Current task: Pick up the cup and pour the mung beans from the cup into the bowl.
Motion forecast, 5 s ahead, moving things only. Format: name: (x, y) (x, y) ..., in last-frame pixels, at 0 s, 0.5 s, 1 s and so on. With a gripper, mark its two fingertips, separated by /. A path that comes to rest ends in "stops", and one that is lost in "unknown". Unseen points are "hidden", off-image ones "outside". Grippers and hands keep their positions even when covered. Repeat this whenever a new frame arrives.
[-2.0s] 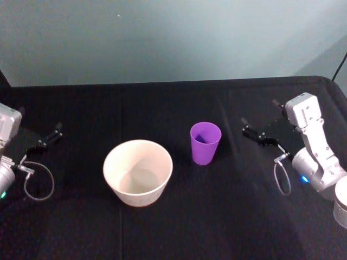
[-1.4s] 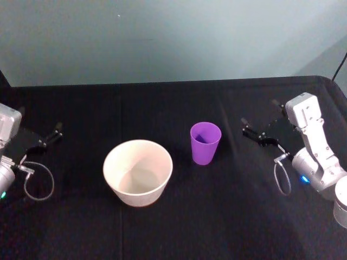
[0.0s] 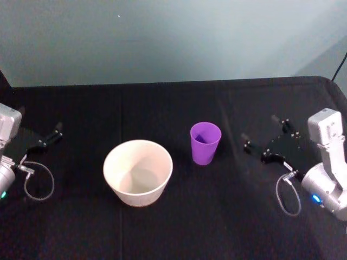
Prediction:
purple cup: (205, 143) (205, 143) (205, 143) (205, 143) (205, 143) (205, 143) (205, 143) (205, 143) (205, 142) (206, 137) (213, 124)
robot's right gripper: (243, 138)/(272, 121) (220, 158)/(244, 140) (206, 158)/(229, 139) (197, 152)/(220, 134) (190, 149)/(213, 130) (190, 148)/(213, 130) (189, 145)/(213, 127) (189, 146)/(212, 128) (191, 143)/(209, 129) (193, 140)/(210, 125) (198, 125)/(216, 109)

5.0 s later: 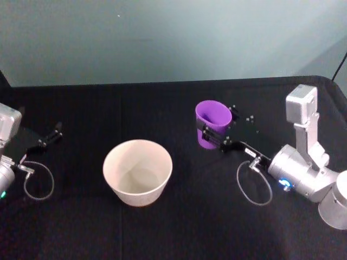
purple cup: (213, 124) (204, 121) (197, 126) (201, 111) (203, 103) stops
robot's right gripper: (198, 125)/(216, 109) (190, 122)/(208, 105) (183, 127)/(201, 110) (186, 113)/(204, 97) (189, 101)/(207, 85) stops

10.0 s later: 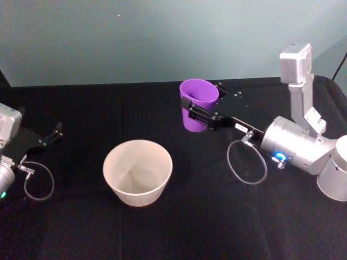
purple cup: (198, 105) (188, 101) (179, 98) (173, 107) (175, 117) (173, 117) (170, 122) (168, 126) (168, 127) (167, 125) (167, 123)
mung beans: hidden hidden (185, 103) (182, 110) (177, 122) (172, 125) (165, 132) (156, 146) (146, 165) (142, 172) (141, 175)
robot's right gripper: (183, 104)/(201, 88) (176, 94)/(195, 80) (168, 108)/(184, 85) (167, 120)/(175, 93) (166, 130)/(167, 104) (165, 130)/(162, 106) (162, 137)/(156, 114) (163, 142)/(154, 120) (163, 142)/(153, 122) (163, 138)/(152, 119) (165, 134)/(150, 119)

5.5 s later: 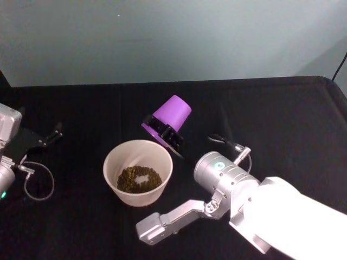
purple cup: (167, 120) (171, 118) (178, 119) (181, 122) (181, 120) (182, 119) (185, 123) (195, 131) (198, 136) (196, 140) (194, 144)
robot's right gripper: (164, 133)/(149, 119) (166, 131)/(157, 111) (173, 132)/(178, 106) (173, 133)/(185, 109) (174, 127)/(188, 105) (174, 127)/(187, 105) (174, 130)/(188, 108) (184, 136)/(197, 117) (188, 138)/(203, 122) (186, 143)/(201, 128) (184, 147)/(198, 131)

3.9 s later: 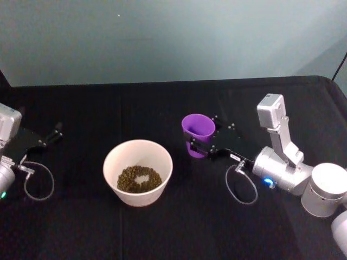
purple cup: (198, 135) (196, 139) (195, 144) (194, 147) stops
robot's right gripper: (186, 137)/(201, 121) (186, 143)/(201, 127) (185, 146)/(199, 130) (182, 150)/(196, 133) (181, 152)/(198, 131) (180, 153)/(199, 129) (192, 131)/(216, 108) (228, 105)/(258, 92) (245, 106)/(277, 97) stops

